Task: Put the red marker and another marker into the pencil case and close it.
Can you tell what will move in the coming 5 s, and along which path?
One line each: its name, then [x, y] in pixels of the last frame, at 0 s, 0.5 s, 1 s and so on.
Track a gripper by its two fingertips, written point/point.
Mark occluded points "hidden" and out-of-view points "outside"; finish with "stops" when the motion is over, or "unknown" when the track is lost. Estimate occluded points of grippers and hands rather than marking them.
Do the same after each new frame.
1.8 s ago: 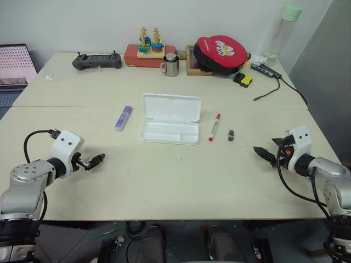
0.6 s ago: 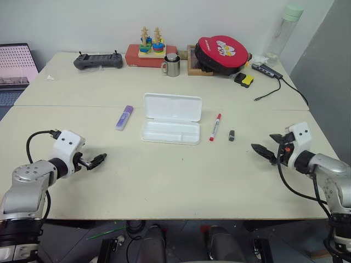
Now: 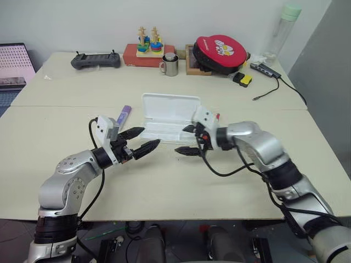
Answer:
white plastic pencil case: [171, 119] [171, 119] [170, 126] [168, 133] stops
red and white marker: [214, 127] [214, 127] [214, 127] [214, 127] [214, 127] [214, 127] [215, 127] [215, 126] [205, 129] [183, 135] [162, 142]
left gripper: [161, 140]/[145, 128] [155, 133]/[138, 122] [149, 137]/[132, 126] [143, 141]/[126, 130] [143, 138]/[124, 128] [176, 146]/[163, 128] [180, 143]/[167, 125] [184, 140]/[171, 123] [180, 140]/[166, 123] [164, 143]/[148, 128] [148, 145]/[131, 133]
right gripper: [174, 150]/[182, 129] [183, 148]/[186, 139] [181, 155]/[183, 148] [180, 161]/[181, 155] [178, 163]/[178, 144] [214, 131]/[230, 117] [214, 131]/[225, 122] [213, 130]/[220, 126] [205, 132]/[209, 129] [185, 138]/[188, 135] [165, 145]/[167, 141]

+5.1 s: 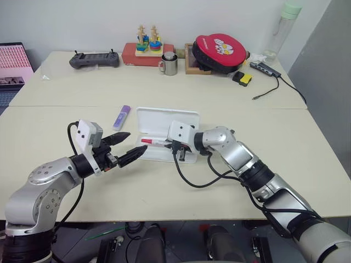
purple highlighter: [123, 118] [123, 118] [123, 118] [123, 118] [123, 107] [123, 95] [135, 81] [158, 130] [156, 150] stops
left gripper: [148, 146]/[131, 133] [148, 145]/[130, 133] [113, 121]/[90, 120] [129, 127]/[107, 126] [127, 117]/[109, 116] [126, 106]/[112, 105] [133, 96]/[122, 92] [148, 139]/[144, 130] [143, 155]/[142, 144] [158, 152]/[157, 136] [179, 147]/[176, 125]
right gripper: [164, 146]/[166, 142] [165, 145]/[169, 135] [159, 129]/[169, 106] [157, 119]/[172, 99] [163, 114]/[178, 94] [168, 110]/[184, 89] [180, 119]/[194, 96] [185, 135]/[196, 111] [185, 139]/[196, 116] [193, 135]/[207, 115] [204, 129]/[220, 114]

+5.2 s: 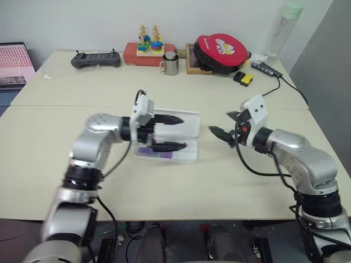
white plastic pencil case: [167, 135] [167, 135] [167, 135] [167, 135] [167, 135] [167, 134] [167, 134] [167, 134] [166, 136] [164, 141] [165, 147]
small dark grey eraser: [231, 135] [231, 135] [231, 135] hidden hidden [189, 152] [188, 153] [188, 153] [188, 153] [188, 153] hidden
left gripper: [187, 145]/[184, 121] [202, 140]/[193, 118] [205, 137]/[194, 114] [203, 134]/[193, 112] [180, 150]/[172, 127] [159, 165]/[154, 141] [159, 154]/[151, 133] [146, 130]/[130, 115] [137, 128]/[119, 114] [139, 137]/[123, 122] [141, 137]/[125, 124]
right gripper: [208, 127]/[226, 113] [220, 133]/[237, 127] [225, 135]/[239, 133] [232, 127]/[239, 126] [209, 135]/[215, 133] [183, 152]/[189, 146] [182, 148]/[189, 134] [178, 101]/[182, 96] [176, 104]/[179, 101] [171, 122]/[174, 119] [177, 141]/[179, 138]

